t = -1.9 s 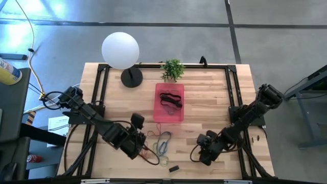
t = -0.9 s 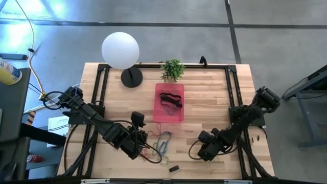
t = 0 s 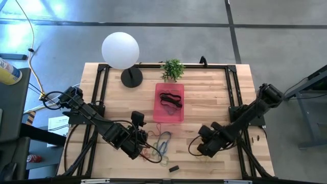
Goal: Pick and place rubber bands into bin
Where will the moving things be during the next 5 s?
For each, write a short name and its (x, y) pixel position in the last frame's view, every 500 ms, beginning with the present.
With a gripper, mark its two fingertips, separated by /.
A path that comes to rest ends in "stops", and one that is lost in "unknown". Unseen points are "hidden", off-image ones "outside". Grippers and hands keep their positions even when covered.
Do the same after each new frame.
yellow rubber band: (207, 154) (207, 154) (207, 154) (207, 154) (207, 154) (207, 154) (207, 154) (207, 153) (201, 148) hidden hidden
robot's right gripper: (202, 137)/(202, 137) (202, 131)/(202, 131) (202, 138)/(205, 134) (200, 143)/(205, 139) (200, 144)/(204, 140) (205, 143)/(208, 140) (206, 142)/(207, 141) (203, 141)/(203, 141) (194, 133)/(194, 133) (187, 118)/(188, 118) (175, 99)/(175, 99)

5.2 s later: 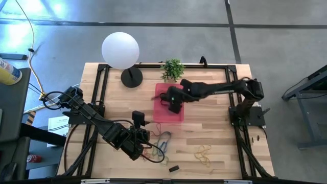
robot's left gripper: (149, 123)/(149, 131) (150, 122)/(149, 130) (150, 121)/(150, 128) (150, 118)/(150, 125) (152, 115)/(152, 123) (164, 134)/(162, 142) (164, 134)/(164, 141) (164, 130)/(164, 137) (164, 133)/(164, 140) (164, 135)/(164, 136) (164, 134)/(164, 134)
robot's right gripper: (175, 96)/(175, 96) (173, 99)/(174, 98) (175, 108)/(177, 101) (190, 136)/(190, 129) (203, 152)/(204, 146) (210, 155)/(212, 150) (212, 156)/(213, 151) (210, 153)/(212, 149) stops

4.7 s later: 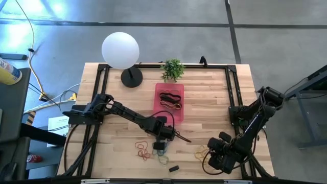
blue rubber band: (163, 144) (164, 143) (168, 137) (171, 128) hidden (172, 96) stops
robot's left gripper: (164, 134)/(164, 135) (164, 134)/(164, 134) (174, 130)/(174, 130) (178, 106)/(178, 106) (171, 88)/(171, 88) (172, 88)/(172, 88) (173, 88)/(172, 93) (169, 116)/(166, 122) (161, 124)/(159, 131) stops
robot's right gripper: (210, 151)/(212, 147) (210, 151)/(212, 147) (210, 151)/(212, 147) (210, 150)/(212, 146) (210, 150)/(212, 146) (209, 149)/(211, 145) (208, 149)/(210, 145) (206, 148)/(207, 143) (206, 155)/(207, 150) (204, 154)/(205, 149) (203, 152)/(204, 148)

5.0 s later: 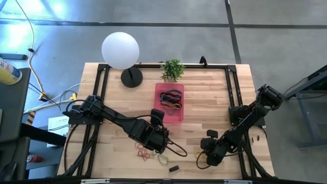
yellow rubber band: (203, 151) (203, 151) (203, 151) (203, 151) (202, 150) (202, 149) (198, 141) (189, 124) (180, 107) (174, 103) (171, 105)
robot's right gripper: (203, 152)/(204, 148) (205, 150)/(205, 146) (204, 152)/(204, 149) (205, 151)/(205, 150) (204, 149)/(204, 149) (203, 147)/(203, 147) (199, 138)/(199, 138) (189, 119)/(189, 119) (182, 99)/(182, 99) (173, 97)/(173, 97) (172, 101)/(172, 101)

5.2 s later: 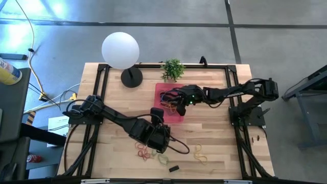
robot's left gripper: (164, 120)/(163, 127) (164, 122)/(164, 129) (162, 124)/(162, 130) (159, 127)/(157, 133) (158, 139)/(156, 145) (163, 139)/(161, 145) (163, 139)/(160, 144) (163, 140)/(160, 145) (163, 139)/(160, 144) (161, 141)/(161, 143) (162, 143)/(162, 143)
robot's right gripper: (171, 103)/(172, 101) (171, 110)/(172, 103) (171, 114)/(171, 107) (183, 126)/(182, 119) (201, 137)/(200, 128) (208, 140)/(209, 131) (209, 140)/(210, 131) (208, 139)/(209, 130) stops

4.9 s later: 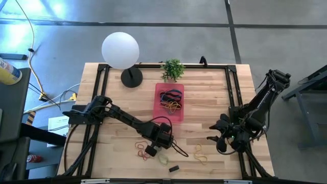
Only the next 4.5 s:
robot's left gripper: (162, 143)/(162, 143) (166, 148)/(165, 148) (178, 136)/(178, 136) (174, 106)/(174, 106) (171, 96)/(171, 96) (172, 95)/(171, 98) (170, 109)/(167, 114) (164, 129)/(161, 134) (148, 122)/(147, 128) (143, 124)/(142, 130)
robot's right gripper: (207, 137)/(209, 129) (207, 137)/(209, 128) (207, 137)/(209, 128) (207, 135)/(208, 127) (206, 135)/(208, 126) (206, 135)/(208, 126) (205, 139)/(207, 130) (201, 152)/(202, 144) (199, 155)/(198, 146) (199, 152)/(196, 143)

